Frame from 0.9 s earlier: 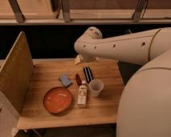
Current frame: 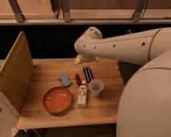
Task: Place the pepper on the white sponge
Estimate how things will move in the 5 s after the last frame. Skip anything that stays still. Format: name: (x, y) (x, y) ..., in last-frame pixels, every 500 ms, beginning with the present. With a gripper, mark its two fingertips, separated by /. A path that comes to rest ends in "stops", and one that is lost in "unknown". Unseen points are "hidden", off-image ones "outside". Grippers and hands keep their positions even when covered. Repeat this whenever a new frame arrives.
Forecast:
robot's right gripper: (78, 65)/(97, 61) (78, 65)/(97, 61) (78, 65)/(97, 61) (70, 68)/(87, 62) (69, 71)/(85, 65) (70, 74)/(86, 68) (71, 77)/(86, 72) (71, 78)/(85, 73) (72, 77)/(86, 72) (72, 78)/(86, 73) (68, 79)/(81, 73)

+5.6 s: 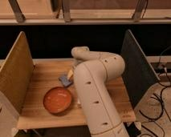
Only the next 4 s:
robot's right gripper: (69, 81)/(82, 76) (73, 79)/(82, 77) (77, 79)/(79, 79) (75, 75)/(77, 75) (70, 72)/(72, 71) (63, 73)/(65, 72) (58, 75)/(60, 74) (56, 77)/(61, 74) (53, 79)/(64, 72)

